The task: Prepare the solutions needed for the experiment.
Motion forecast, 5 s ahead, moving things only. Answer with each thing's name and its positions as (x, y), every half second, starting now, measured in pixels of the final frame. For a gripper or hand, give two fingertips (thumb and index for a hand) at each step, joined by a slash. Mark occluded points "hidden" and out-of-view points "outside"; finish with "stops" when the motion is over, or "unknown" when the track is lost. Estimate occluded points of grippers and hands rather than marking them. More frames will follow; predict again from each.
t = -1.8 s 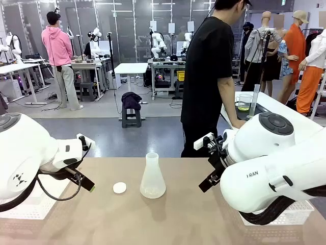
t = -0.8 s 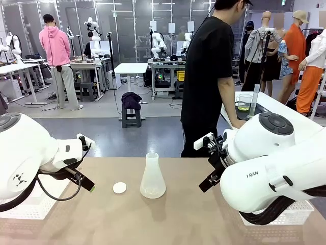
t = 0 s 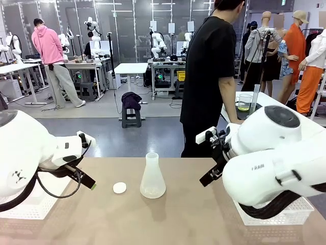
hand on the left: (246, 121)/(248, 126) outside outside outside outside outside outside (244, 106)/(248, 111) (250, 108)/(253, 113) (251, 109)/(253, 113) (249, 106)/(252, 110)
robot's left gripper: (93, 187)/(77, 176) (79, 170)/(62, 160) (82, 174)/(65, 164) (82, 173)/(66, 164) (83, 146)/(68, 149) (82, 144)/(68, 148) (83, 141)/(70, 149) (86, 124)/(82, 144) (86, 124)/(88, 148) (87, 127)/(89, 151) (87, 128)/(88, 151)
robot's right gripper: (221, 171)/(203, 183) (233, 153)/(212, 162) (230, 157)/(211, 167) (224, 160)/(205, 166) (229, 151)/(213, 140) (232, 151)/(215, 138) (231, 148)/(216, 132) (221, 148)/(212, 124) (217, 150)/(212, 122) (217, 149)/(212, 120) (219, 155)/(211, 129)

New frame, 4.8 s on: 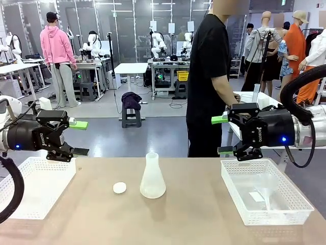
clear beaker with handle: (244, 103) (244, 103) (241, 104) (223, 110) (186, 116) (170, 115) (174, 123) (172, 125) (170, 125) (171, 125) (174, 126)
clear graduated cylinder: (254, 102) (247, 97) (229, 97) (191, 103) (148, 107) (125, 112) (128, 119) (125, 124) (117, 128) (115, 131) (117, 132)
hand on the left: (251, 108)/(254, 112) (247, 102)/(250, 107) (230, 103)/(232, 109) (193, 109)/(193, 116) (153, 112)/(149, 120) (130, 118)/(127, 126) (133, 127)/(129, 134) (130, 131)/(126, 140) (123, 136)/(119, 145) (122, 139)/(118, 149) (124, 140)/(121, 150)
hand on the right: (237, 96)/(240, 98) (237, 95)/(241, 97) (234, 95)/(238, 96) (222, 100)/(227, 102) (191, 105)/(195, 108) (173, 103)/(177, 106) (178, 109)/(182, 112) (177, 110)/(180, 114) (172, 110)/(177, 113) (172, 110)/(177, 113) (175, 110)/(179, 113)
robot's right gripper: (217, 149)/(212, 121) (236, 162)/(221, 146) (250, 162)/(236, 154) (251, 163)/(237, 157) (260, 151)/(251, 157) (262, 147)/(255, 155) (263, 147)/(256, 155) (273, 145)/(277, 159) (269, 143)/(279, 159) (269, 145)/(279, 160) (262, 159)/(272, 172)

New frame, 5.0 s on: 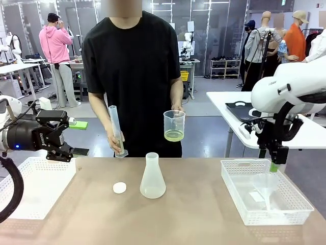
translucent plastic funnel: (265, 188) (265, 188) (265, 188) (265, 188) (264, 186) (262, 184) (262, 165) (264, 148) (266, 141) (253, 132) (221, 118)
clear beaker with handle: (174, 126) (172, 132) (175, 135) (173, 135) stops
clear graduated cylinder: (117, 132) (122, 131) (128, 133) (128, 133) (126, 133) (124, 134) (123, 134) (123, 135) stops
hand on the left: (124, 140)/(121, 150) (128, 139)/(125, 149) (135, 140)/(131, 152) (135, 140)/(131, 152) (133, 140)/(130, 151) (132, 141)/(128, 152) (130, 141)/(127, 152) stops
hand on the right: (175, 110)/(179, 113) (175, 115)/(180, 120) (181, 118)/(185, 123) (178, 118)/(182, 122) (177, 118)/(181, 122) stops
robot's right gripper: (262, 159)/(272, 172) (261, 170)/(271, 181) (262, 178)/(273, 188) (264, 185)/(270, 190) (267, 188)/(268, 188) (267, 184)/(267, 185) (266, 166)/(267, 167) (273, 143)/(274, 144) (274, 141)/(275, 143) (263, 135)/(264, 136) (228, 112)/(229, 114)

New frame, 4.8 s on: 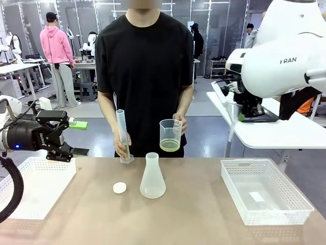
translucent plastic funnel: (233, 118) (204, 117) (177, 116) (161, 122) (148, 127) (149, 134) (150, 140) (151, 145) (151, 148) stops
hand on the left: (130, 143)/(127, 154) (130, 142)/(126, 154) (129, 141)/(125, 154) (127, 141)/(124, 154) (126, 140)/(123, 153) (125, 140)/(122, 153) (125, 141)/(122, 153) (126, 142)/(122, 154) (126, 142)/(122, 154) (125, 142)/(122, 154) (123, 140)/(120, 152)
robot's right gripper: (241, 118)/(242, 120) (207, 110)/(208, 111) (181, 110)/(182, 111) (161, 111)/(163, 112) (152, 124)/(153, 125) (153, 130)/(154, 131) (155, 136)/(156, 137) (155, 141)/(156, 142) (153, 145)/(156, 149) (152, 143)/(162, 151) (158, 140)/(170, 151)

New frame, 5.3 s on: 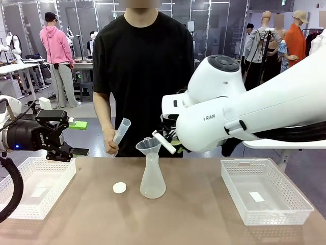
clear beaker with handle: (178, 132) (174, 129) (174, 129) (174, 129) (175, 129) (175, 129) (175, 128) (175, 127) (174, 126) (173, 126) (171, 125)
clear graduated cylinder: (118, 137) (117, 136) (117, 135) (116, 134) (116, 132) (117, 129) (116, 128) (116, 127) (116, 126) (117, 126) (118, 123)
hand on the left: (119, 137)/(117, 149) (116, 130)/(112, 143) (117, 130)/(112, 142) (118, 128)/(110, 139) (119, 127)/(109, 137) (120, 125)/(109, 133) (120, 123)/(109, 132) (120, 122)/(109, 130) (120, 122)/(109, 130) (121, 121)/(110, 129) (122, 119)/(110, 126)
hand on the right: outside (178, 110)/(182, 115) (175, 109)/(180, 115) (170, 110)/(176, 115) (167, 111)/(174, 115) (166, 112)/(173, 115) (165, 111)/(172, 114) (163, 111)/(169, 113) (160, 110)/(166, 112) (157, 110)/(162, 112) (154, 111)/(159, 111)
robot's right gripper: (169, 139)/(181, 150) (199, 140)/(210, 153) (218, 146)/(230, 159) (244, 156)/(257, 170) (265, 161)/(279, 175) (262, 160)/(276, 175) (262, 160)/(276, 175) (262, 160)/(276, 175) (262, 160)/(276, 174) (263, 124)/(273, 141) (254, 111)/(259, 130)

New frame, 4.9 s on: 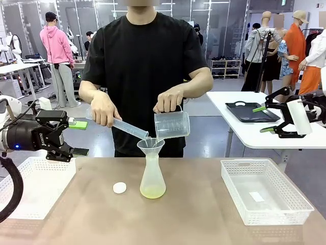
clear beaker with handle: (172, 125) (167, 125) (166, 125) (169, 125) (178, 116) (212, 117) (215, 116) (212, 113) (223, 116) (256, 135) (265, 164)
clear graduated cylinder: (118, 124) (119, 121) (120, 120) (121, 124) (124, 119) (148, 110) (156, 113) (156, 113) (165, 113) (215, 116) (239, 148)
hand on the left: (121, 119)/(110, 127) (123, 117)/(111, 123) (124, 116)/(112, 122) (124, 119)/(114, 127) (123, 116)/(120, 130) (148, 110)/(157, 122) (154, 115)/(160, 126) (155, 115)/(161, 126) (164, 115)/(169, 124) (215, 116)/(218, 129) (241, 143)/(239, 159)
hand on the right: (155, 110)/(160, 111) (150, 112)/(154, 112) (148, 113)/(151, 113) (155, 109)/(161, 110) (178, 97)/(185, 102) (203, 104)/(210, 107) (205, 103)/(210, 106) (201, 101)/(207, 104) (213, 102)/(218, 106) (246, 119)/(254, 122) (260, 144)/(268, 148)
robot's right gripper: (255, 111)/(261, 129) (255, 115)/(260, 133) (248, 121)/(253, 139) (242, 124)/(247, 142) (240, 138)/(240, 152) (243, 145)/(239, 156) (254, 161)/(245, 164) (260, 148)/(253, 135) (256, 139)/(251, 124) (258, 141)/(253, 126) (258, 141)/(253, 126)

